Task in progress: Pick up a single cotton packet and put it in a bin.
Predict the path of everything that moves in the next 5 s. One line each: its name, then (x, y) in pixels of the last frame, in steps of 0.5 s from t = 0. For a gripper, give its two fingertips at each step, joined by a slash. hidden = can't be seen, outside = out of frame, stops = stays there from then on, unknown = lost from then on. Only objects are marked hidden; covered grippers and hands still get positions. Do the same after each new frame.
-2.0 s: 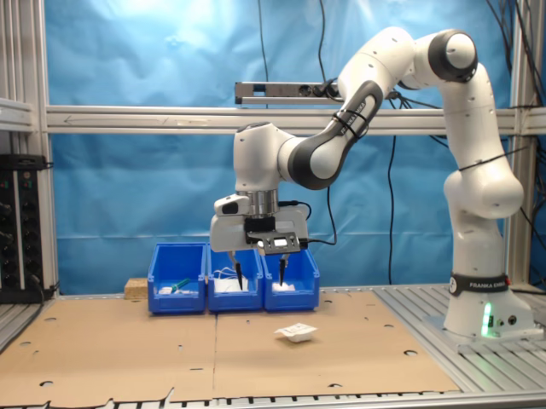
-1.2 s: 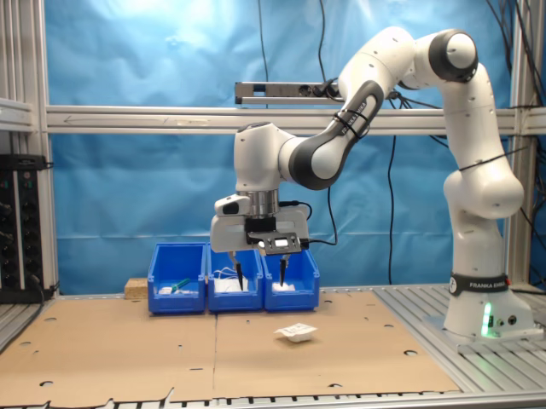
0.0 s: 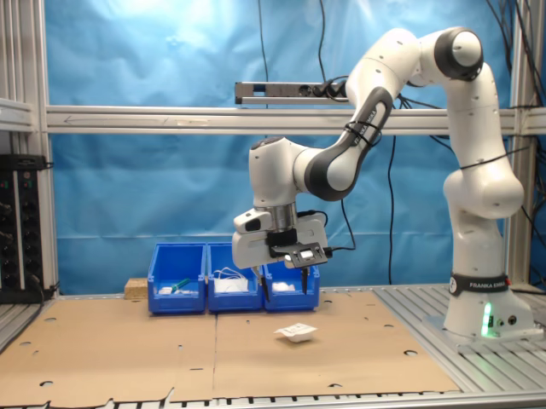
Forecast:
gripper: (267, 301)/(303, 293) (284, 300)/(317, 292) (286, 303)/(317, 296) (279, 309)/(309, 302) (278, 317)/(307, 311) (281, 328)/(309, 320) (281, 334)/(309, 326) (281, 338)/(309, 330) stops

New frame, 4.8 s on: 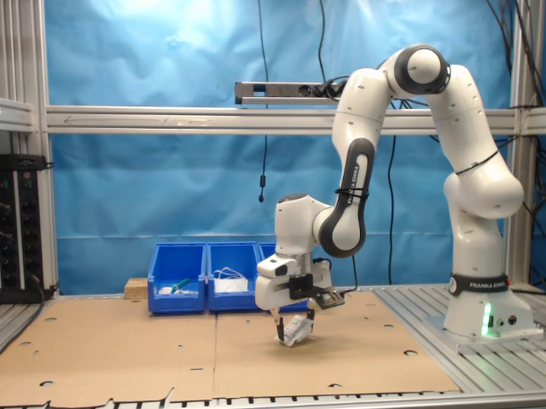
white cotton packet: (295, 331) (297, 330) (298, 330) (298, 329) (298, 328) (298, 328) (298, 328) (295, 321) (286, 299) (282, 276) (287, 268)
gripper: (282, 339)/(309, 331) (285, 340)/(311, 332) (285, 340)/(311, 332) (286, 340)/(310, 332) (294, 337)/(302, 335) (296, 337)/(300, 335) (296, 337)/(300, 335) (293, 331)/(297, 330) (283, 304)/(286, 304) (279, 283)/(283, 283) (284, 273)/(288, 273)

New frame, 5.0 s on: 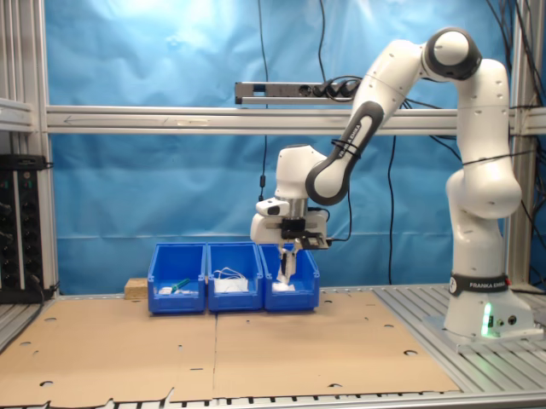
white cotton packet: (287, 268) (286, 254) (286, 246) (286, 246) (286, 246) (286, 252) (292, 283) (293, 290) stops
gripper: (284, 273)/(288, 273) (283, 259)/(287, 259) (284, 251)/(287, 251) (284, 251)/(288, 251) (284, 251)/(288, 251) (284, 251)/(288, 251) (280, 251)/(291, 251) (273, 251)/(298, 250) stops

